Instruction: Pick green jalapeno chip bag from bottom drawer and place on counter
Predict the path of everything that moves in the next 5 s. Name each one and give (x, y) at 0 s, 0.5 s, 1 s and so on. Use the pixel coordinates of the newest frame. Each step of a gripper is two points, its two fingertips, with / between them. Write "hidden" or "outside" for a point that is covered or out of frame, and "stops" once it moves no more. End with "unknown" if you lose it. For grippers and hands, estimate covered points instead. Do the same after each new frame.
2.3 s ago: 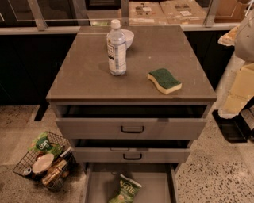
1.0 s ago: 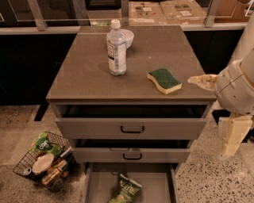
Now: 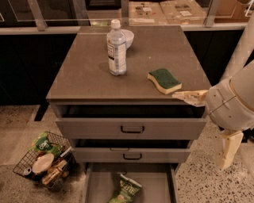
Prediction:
robot gripper with yellow fingers: (172, 96)/(222, 169) (158, 109)/(207, 168) (144, 129)/(196, 175) (134, 151)/(186, 188) (129, 153)/(179, 189) (129, 150)/(177, 186) (128, 147)/(175, 182) (116, 144)/(157, 174) (102, 147)/(140, 172) (98, 157)/(137, 182) (97, 161)/(136, 187)

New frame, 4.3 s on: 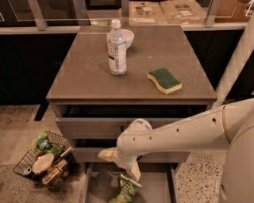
robot gripper with yellow fingers: (98, 156)/(137, 181) (97, 160)/(136, 186) (103, 167)/(143, 191) (112, 176)/(152, 196) (115, 179)/(156, 199) (116, 179)/(157, 199) (119, 174)/(160, 198) (124, 177)/(161, 201) (120, 182)/(156, 201) (116, 185)/(150, 201) (114, 186)/(148, 201)

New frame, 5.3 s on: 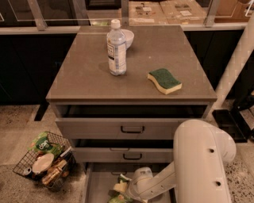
green jalapeno chip bag: (125, 193) (125, 193) (125, 193) (125, 193) (125, 193) (124, 193) (124, 193) (121, 192) (115, 192) (105, 190) (98, 189)
robot gripper with yellow fingers: (113, 188)/(146, 201) (110, 191)/(143, 201) (106, 195)/(138, 201) (108, 197)/(134, 201) (110, 198)/(131, 201) (111, 199)/(128, 201) (112, 198)/(125, 201) (110, 197)/(122, 201) (106, 195)/(117, 199) (97, 193)/(108, 197) (90, 192)/(101, 195)

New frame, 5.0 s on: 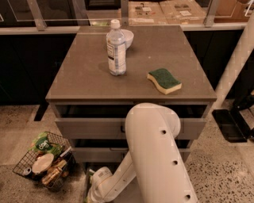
green jalapeno chip bag: (98, 189) (97, 187) (97, 185) (98, 184) (100, 174) (108, 160) (114, 153) (123, 142) (135, 127) (147, 106) (161, 85)
robot gripper with yellow fingers: (90, 192)/(101, 195) (90, 192)/(101, 194) (90, 191)/(101, 193) (90, 190)/(102, 192) (92, 183)/(104, 184) (97, 173)/(113, 172) (102, 166)/(121, 163) (110, 155)/(130, 153) (121, 140)/(143, 138) (130, 121)/(154, 120) (142, 99)/(167, 102)

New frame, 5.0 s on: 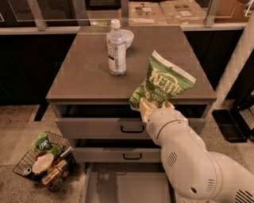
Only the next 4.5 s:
green jalapeno chip bag: (161, 85) (159, 79) (158, 60) (162, 26) (167, 3) (171, 1) (176, 6) (179, 5) (183, 4) (185, 3)
robot gripper with yellow fingers: (142, 99)/(167, 102) (140, 93)/(165, 96) (139, 75)/(163, 78) (143, 40)/(166, 44) (150, 8)/(171, 13) (154, 1)/(174, 7) (159, 2)/(177, 8) (162, 1)/(181, 7) (166, 0)/(185, 6) (168, 0)/(187, 5)

